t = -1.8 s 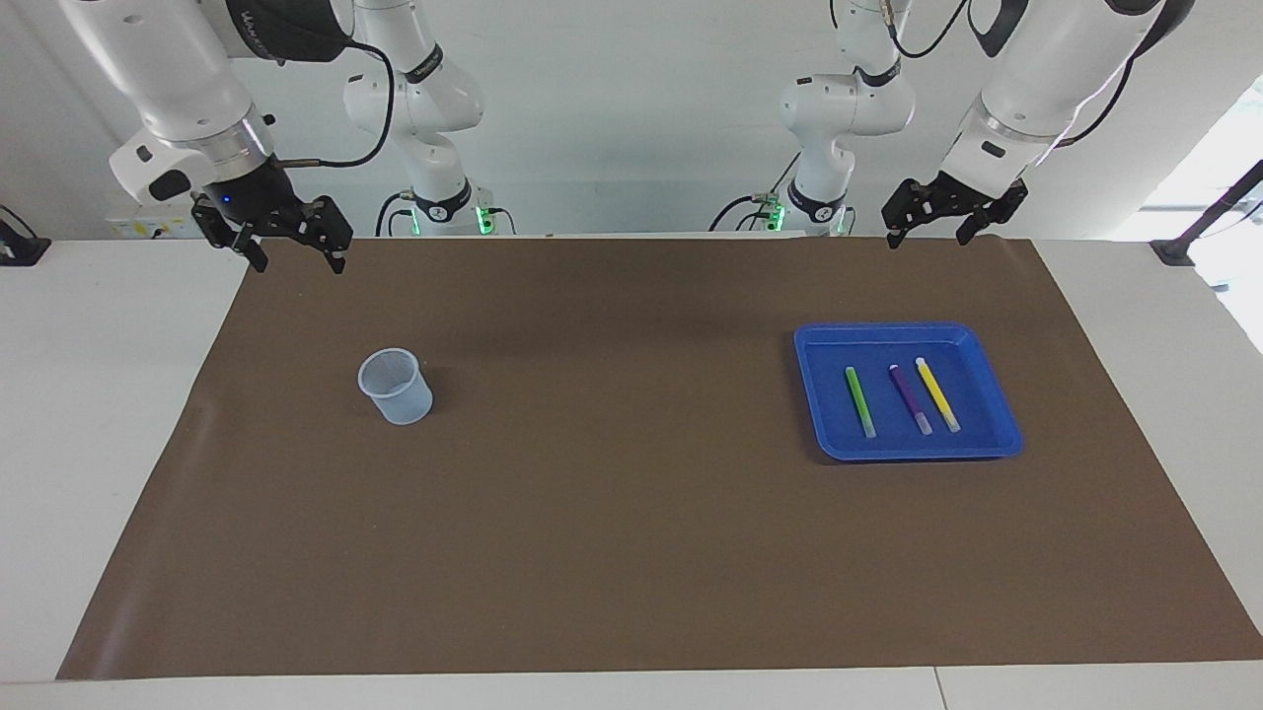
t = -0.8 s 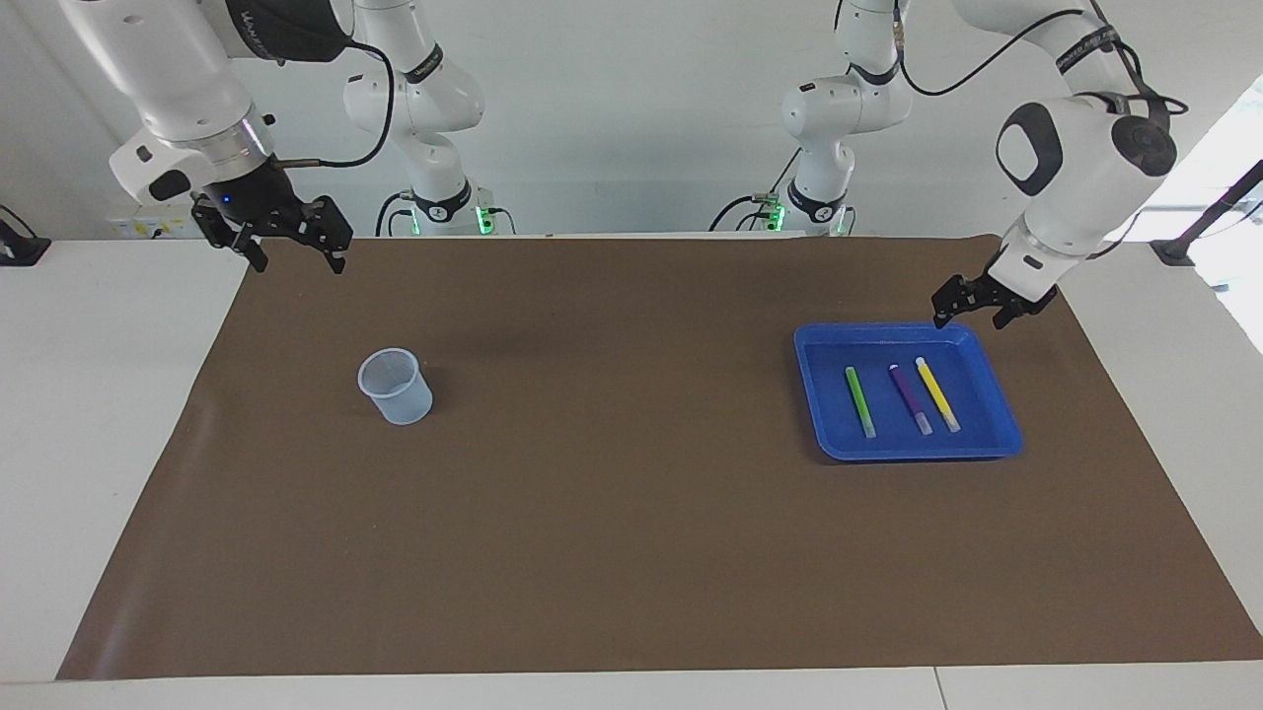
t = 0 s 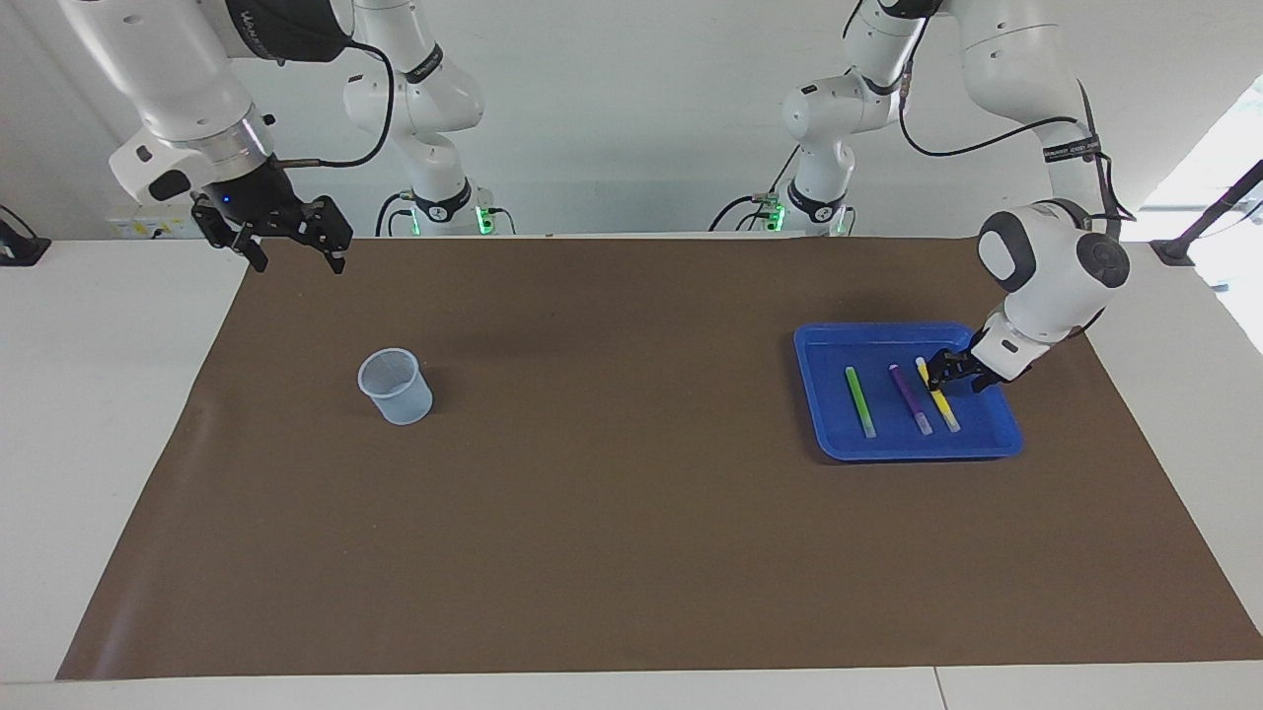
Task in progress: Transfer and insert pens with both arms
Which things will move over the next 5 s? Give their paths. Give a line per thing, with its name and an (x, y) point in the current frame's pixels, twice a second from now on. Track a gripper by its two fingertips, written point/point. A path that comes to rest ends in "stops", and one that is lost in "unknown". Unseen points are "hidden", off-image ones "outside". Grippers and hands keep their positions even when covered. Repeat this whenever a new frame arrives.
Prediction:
yellow pen: (937, 394) (937, 394) (937, 394) (943, 394) (955, 390) (942, 362) (907, 334) (869, 312) (837, 293) (864, 302) (835, 286)
robot's left gripper: (932, 388)/(973, 389) (935, 391)/(969, 391) (932, 395)/(962, 394) (942, 397)/(951, 397) (946, 396)/(954, 395) (948, 363)/(957, 361) (861, 312)/(866, 307) (828, 295)/(831, 288) (832, 297)/(835, 290) (864, 305)/(865, 297) (834, 291)/(834, 283)
robot's right gripper: (266, 267)/(338, 268) (266, 267)/(338, 268) (266, 267)/(338, 268) (266, 267)/(338, 268) (247, 265)/(318, 269) (247, 265)/(318, 269) (248, 265)/(320, 269) (259, 262)/(329, 265) (305, 263)/(374, 259) (427, 272)/(490, 262) (500, 273)/(555, 260)

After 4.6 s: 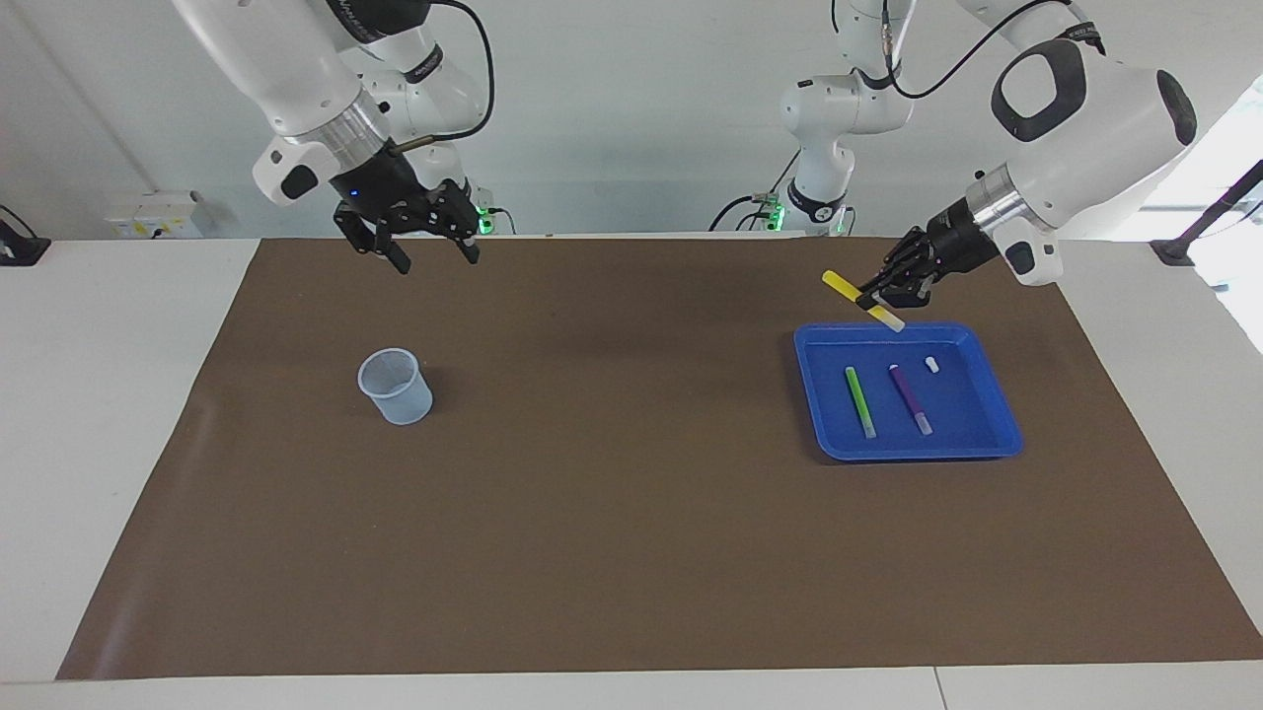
yellow pen: (864, 302) (830, 284) (793, 282) (771, 280) (742, 277) (720, 275) (712, 273) (709, 270) (703, 276) (699, 279) (649, 304)
robot's left gripper: (866, 304)/(867, 296) (829, 289)/(830, 281) (791, 288)/(791, 280) (776, 294)/(775, 285) (744, 283)/(743, 274) (718, 283)/(716, 274) (713, 281)/(712, 272) (711, 279)/(710, 271) (705, 278)/(704, 271) (706, 276)/(706, 276) (700, 284)/(697, 259)
robot's right gripper: (441, 274)/(503, 265) (501, 273)/(556, 261) (480, 283)/(537, 276) (584, 253)/(640, 236) (663, 261)/(720, 242) (673, 272)/(731, 251) (684, 276)/(716, 265) (690, 275)/(708, 269) (689, 271)/(707, 265) (688, 274)/(699, 270) (646, 293)/(657, 290)

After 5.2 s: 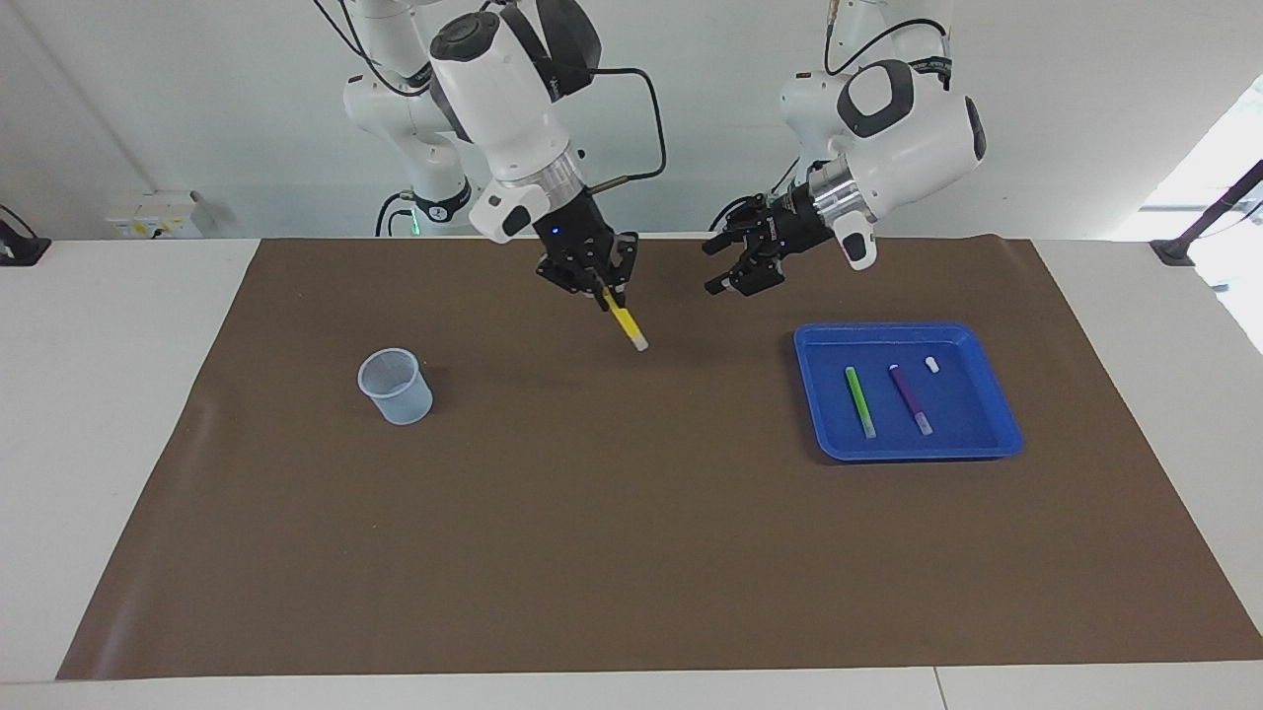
yellow pen: (620, 318) (539, 333) (459, 349) (379, 365) (381, 371) (383, 376) (391, 392) stops
purple pen: (910, 398) (910, 398) (910, 398) (910, 398) (910, 398) (910, 398) (910, 398) (910, 400) (916, 394) (919, 373) (875, 305)
robot's left gripper: (713, 292)/(710, 254) (791, 304)/(806, 271) (877, 316)/(913, 302) (888, 363)/(933, 357) (891, 376)/(935, 372) (887, 393)/(926, 390) (888, 399)/(919, 396) (900, 400)/(909, 400) (904, 398)/(912, 397) (922, 362)/(930, 360) (863, 303)/(869, 299)
robot's right gripper: (592, 313)/(604, 311) (437, 357)/(449, 356) (364, 354)/(375, 354) (371, 359)/(382, 359) (378, 365)/(389, 365) (351, 362)/(403, 362) (319, 346)/(381, 347) (289, 293)/(357, 294) (271, 263)/(343, 265) (273, 265)/(344, 267) (289, 266)/(360, 266)

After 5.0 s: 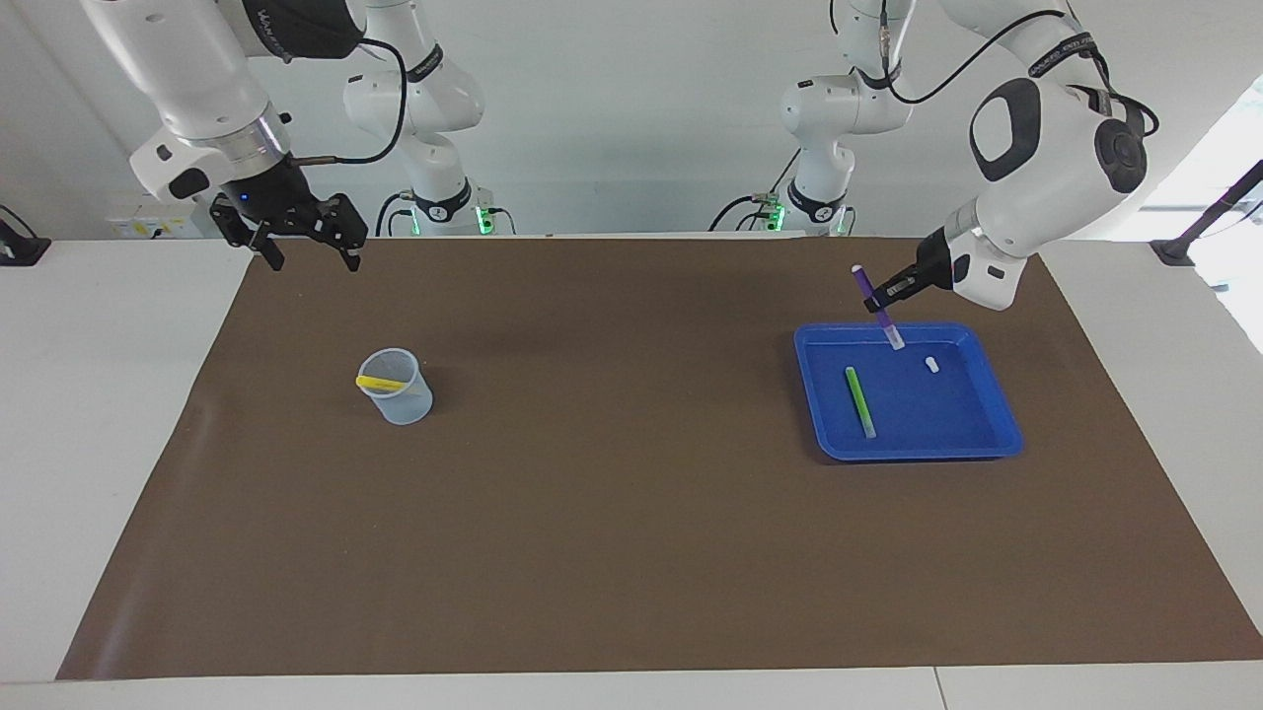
purple pen: (878, 308) (807, 268) (716, 265) (680, 266) (677, 266) (677, 268) (675, 268) (674, 268) (648, 284) (539, 320) (429, 342)
robot's left gripper: (868, 307)/(875, 303) (753, 253)/(756, 246) (678, 268)/(679, 260) (674, 271)/(672, 262) (672, 274)/(670, 265) (672, 275)/(670, 266) (671, 276)/(669, 266) (672, 277)/(669, 268) (673, 281)/(666, 255) (707, 293)/(703, 248) (809, 312)/(823, 281)
robot's right gripper: (286, 266)/(356, 266) (447, 257)/(508, 245) (577, 235)/(636, 218) (602, 247)/(659, 232) (615, 251)/(673, 235) (622, 264)/(678, 247) (639, 265)/(679, 253) (657, 263)/(667, 260) (645, 271)/(656, 268) (536, 322)/(548, 321) (401, 334)/(414, 333)

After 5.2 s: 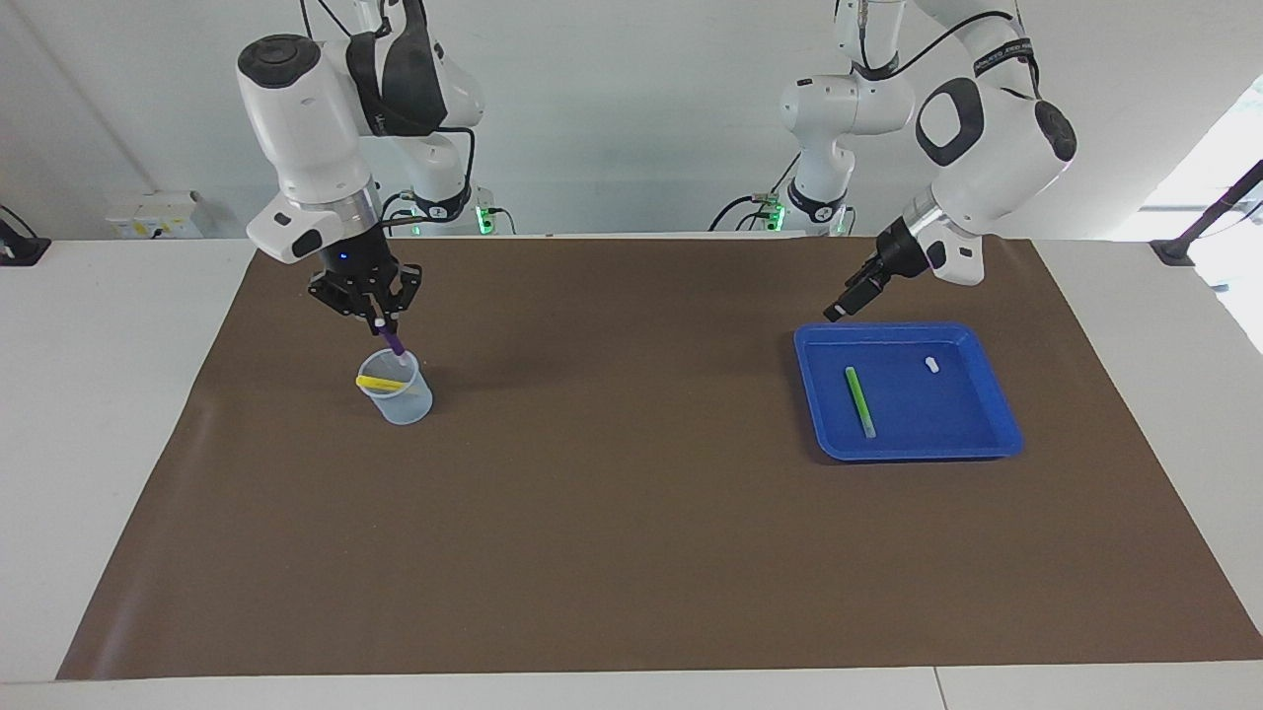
purple pen: (393, 343) (390, 356) (387, 369) (387, 375) stops
green pen: (860, 402) (860, 402) (860, 402) (860, 402) (861, 402) (866, 402) (880, 377) (867, 328) (762, 252) (683, 252) (676, 251)
robot's left gripper: (837, 322)/(863, 299) (852, 368)/(896, 359) (840, 403)/(886, 400) (843, 405)/(877, 404) (853, 407)/(868, 407) (858, 408)/(867, 407) (874, 383)/(883, 382) (853, 318)/(861, 315) (758, 258)/(761, 250) (684, 263)/(684, 254) (664, 255)/(662, 246)
robot's right gripper: (364, 331)/(377, 330) (366, 349)/(377, 348) (375, 362)/(386, 362) (343, 359)/(399, 357) (306, 321)/(373, 320) (272, 285)/(345, 285) (273, 286)/(345, 286) (332, 286)/(399, 279) (488, 272)/(549, 253) (582, 255)/(641, 233) (619, 252)/(678, 230)

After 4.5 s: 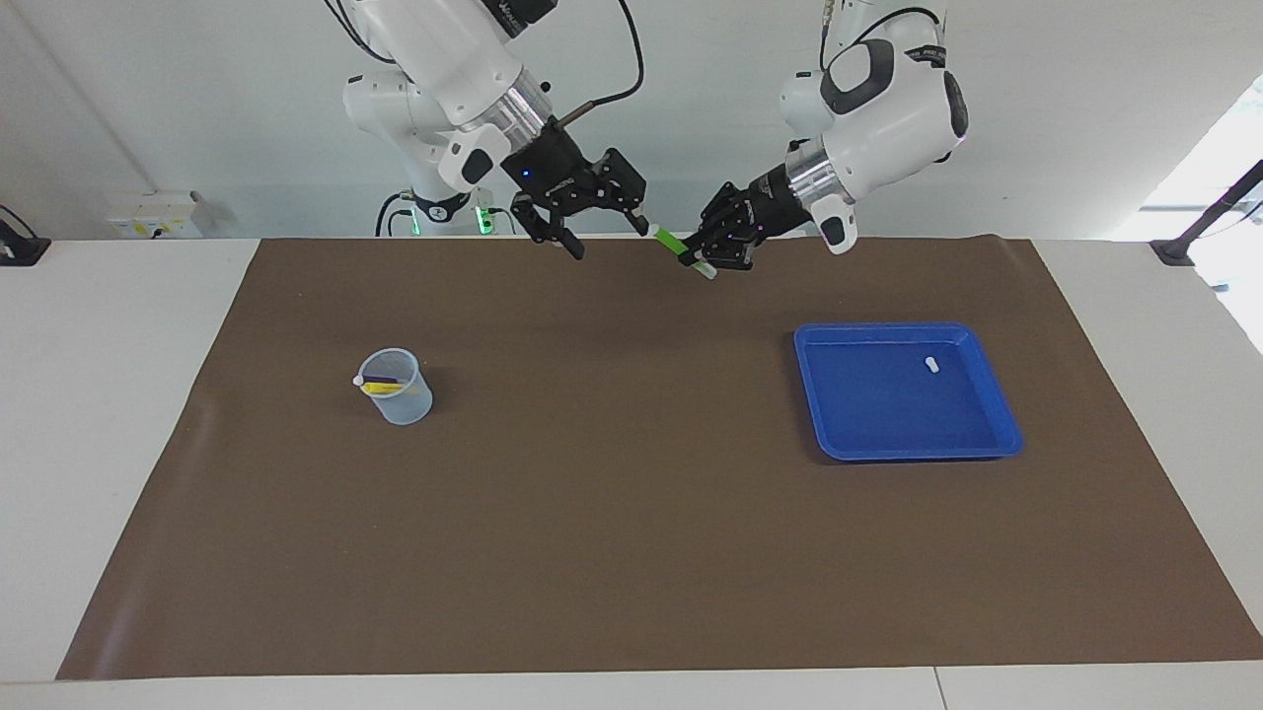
green pen: (683, 252) (676, 251) (669, 249) (665, 248) (662, 247) (623, 269) (543, 308) (436, 348) (390, 362) (388, 369) (389, 374)
robot's left gripper: (685, 263)/(684, 254) (664, 255)/(662, 246) (665, 258)/(663, 250) (666, 260)/(663, 251) (662, 258)/(659, 250) (669, 268)/(659, 239) (685, 271)/(668, 223) (715, 286)/(712, 246) (804, 288)/(827, 262) (847, 257)/(897, 245) (892, 222)/(956, 220)
robot's right gripper: (581, 255)/(640, 233) (619, 252)/(678, 230) (613, 252)/(672, 230) (624, 249)/(667, 232) (644, 241)/(657, 236) (631, 252)/(643, 247) (537, 315)/(550, 311) (417, 343)/(430, 340) (371, 345)/(385, 342) (369, 352)/(381, 349) (371, 359)/(385, 357)

